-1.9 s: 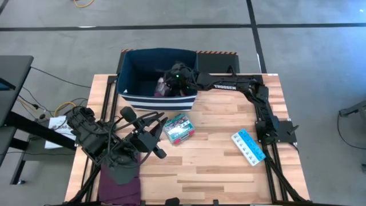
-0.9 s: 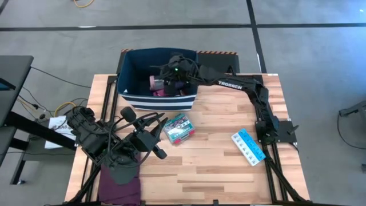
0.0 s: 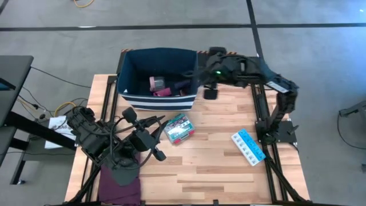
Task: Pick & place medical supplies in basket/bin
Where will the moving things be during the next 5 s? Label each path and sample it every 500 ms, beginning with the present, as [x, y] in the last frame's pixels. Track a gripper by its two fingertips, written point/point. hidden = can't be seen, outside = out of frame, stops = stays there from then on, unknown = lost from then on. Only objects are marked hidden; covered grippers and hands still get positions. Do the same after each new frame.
robot's left gripper: [165, 116]/[168, 120] [167, 124]/[169, 128] [170, 127]/[172, 129] [190, 138]/[191, 141] [190, 137]/[191, 140] [187, 138]/[188, 140] [184, 137]/[185, 138] [180, 140]/[181, 141] [174, 139]/[174, 140] [174, 140]/[174, 141] [176, 138]/[175, 143]
robot's right gripper: [199, 76]/[201, 68] [223, 77]/[226, 69] [225, 110]/[223, 103] [221, 115]/[219, 108] stops

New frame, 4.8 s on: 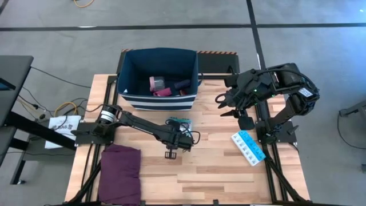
teal first aid kit with red latches: [179, 128] [179, 128] [179, 127] [182, 114] [170, 81] [166, 82] [167, 87] [170, 89] stops
robot's left gripper: [174, 139]/[174, 142] [177, 136]/[176, 140] [178, 140]/[178, 140] [181, 131]/[181, 131] [175, 90]/[175, 90] [171, 76]/[171, 76] [175, 88]/[176, 89] [174, 83]/[176, 87] [167, 75]/[170, 79] [166, 83]/[169, 88] [170, 102]/[171, 108]
robot's right gripper: [221, 115]/[219, 109] [221, 115]/[219, 109] [221, 115]/[219, 108] [221, 115]/[219, 109] [221, 115]/[219, 109] [221, 116]/[219, 109] [221, 116]/[219, 109] [221, 116]/[219, 109] [221, 114]/[219, 108] [223, 124]/[222, 118] [230, 145]/[231, 140]

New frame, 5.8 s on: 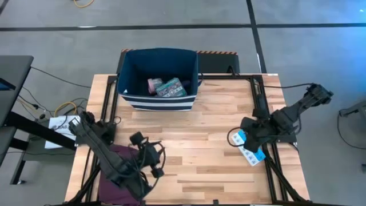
blue and white pill organizer: [248, 147] [248, 147] [248, 147] [246, 146] [244, 146] [242, 146] [238, 147] [233, 148] [227, 150] [219, 149] [208, 147]
robot's left gripper: [161, 141]/[164, 146] [175, 148]/[178, 152] [176, 148]/[180, 153] [176, 148]/[180, 153] [177, 148]/[180, 153] [176, 149]/[179, 153] [180, 150]/[182, 154] [197, 154]/[197, 155] [203, 152]/[203, 152] [203, 153]/[203, 153] [197, 151]/[197, 151]
robot's right gripper: [244, 133]/[245, 131] [247, 134]/[248, 133] [241, 142]/[242, 140] [238, 140]/[239, 138] [214, 144]/[214, 142] [227, 145]/[227, 145] [236, 141]/[236, 140] [211, 146]/[211, 146] [231, 152]/[231, 152] [211, 148]/[211, 148] [203, 139]/[203, 139]

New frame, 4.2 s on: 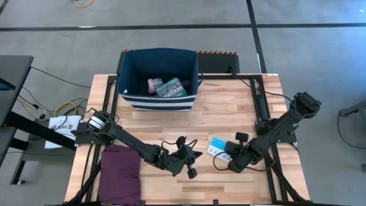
blue and white pill organizer: [225, 151] [214, 148] [204, 146] [201, 148] [194, 152] [193, 151] [193, 150] stops
robot's left gripper: [203, 153]/[203, 153] [202, 153]/[202, 153] [198, 149]/[198, 149] [196, 152]/[196, 152] [197, 155]/[197, 155] [194, 157]/[194, 157] [193, 158]/[193, 158] [189, 160]/[189, 160] [191, 162]/[191, 162] [194, 154]/[194, 154] [190, 157]/[190, 157]
robot's right gripper: [230, 152]/[230, 152] [199, 141]/[199, 141] [212, 141]/[212, 141] [216, 149]/[216, 149] [211, 157]/[210, 153] [212, 159]/[211, 150] [212, 157]/[211, 148] [207, 152]/[207, 144] [203, 140]/[205, 133] [200, 144]/[200, 138] [200, 148]/[200, 142]

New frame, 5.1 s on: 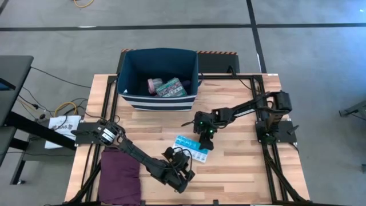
blue and white pill organizer: [191, 149] [189, 149] [189, 149] [188, 150] [187, 151] [186, 153] [185, 154] [183, 154] [177, 135] [170, 104] [163, 73]
robot's left gripper: [190, 156]/[190, 156] [188, 159]/[188, 159] [191, 152]/[191, 152] [188, 156]/[188, 156] [186, 159]/[186, 159] [185, 161]/[185, 161] [186, 161]/[186, 161] [186, 161]/[186, 161] [171, 160]/[171, 160] [162, 139]/[162, 139] [163, 128]/[163, 128]
robot's right gripper: [199, 149]/[199, 143] [198, 151]/[197, 145] [197, 151]/[197, 145] [198, 152]/[197, 146] [197, 153]/[197, 147] [196, 156]/[197, 150] [194, 157]/[193, 152] [191, 161]/[191, 157] [190, 154]/[188, 150] [190, 102]/[190, 96] [172, 75]/[174, 70]

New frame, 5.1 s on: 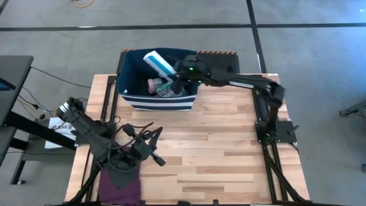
blue and white pill organizer: [161, 67] [160, 77] stops
robot's left gripper: [163, 127]/[163, 127] [162, 126]/[162, 126] [162, 126]/[162, 126] [162, 126]/[162, 126] [162, 128]/[162, 128] [151, 118]/[151, 118] [132, 113]/[132, 113] [151, 148]/[151, 148] [138, 123]/[138, 123] [134, 124]/[134, 124] [138, 126]/[138, 126]
robot's right gripper: [169, 76]/[171, 71] [168, 85]/[169, 81] [164, 86]/[166, 79] [166, 83]/[167, 74] [181, 67]/[184, 57] [209, 68]/[212, 57] [249, 97]/[248, 85] [248, 118]/[246, 108] [263, 116]/[260, 106] [280, 106]/[275, 95] [258, 119]/[252, 108]

